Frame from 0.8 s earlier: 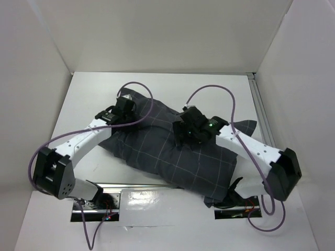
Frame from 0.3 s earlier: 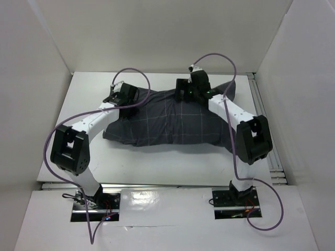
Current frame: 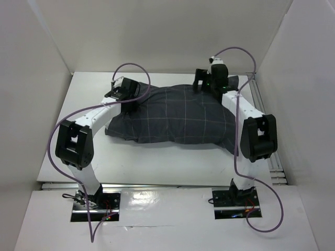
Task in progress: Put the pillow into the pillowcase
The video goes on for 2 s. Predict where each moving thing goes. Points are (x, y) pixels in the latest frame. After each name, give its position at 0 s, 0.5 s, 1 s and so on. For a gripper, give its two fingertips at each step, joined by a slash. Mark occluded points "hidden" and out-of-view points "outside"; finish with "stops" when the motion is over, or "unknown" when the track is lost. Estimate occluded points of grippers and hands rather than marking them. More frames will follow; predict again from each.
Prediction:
dark checked pillow in pillowcase: (175, 114) (156, 117) (153, 119) (163, 107) (170, 98)
robot's left gripper: (133, 108)/(133, 108) (97, 117)/(108, 108) (93, 134)/(107, 122) (106, 123)/(110, 119) (101, 107)/(115, 96)
robot's right gripper: (194, 84)/(209, 86) (228, 91)/(245, 99) (200, 127)/(214, 130) (204, 125)/(204, 125) (212, 104)/(227, 110)

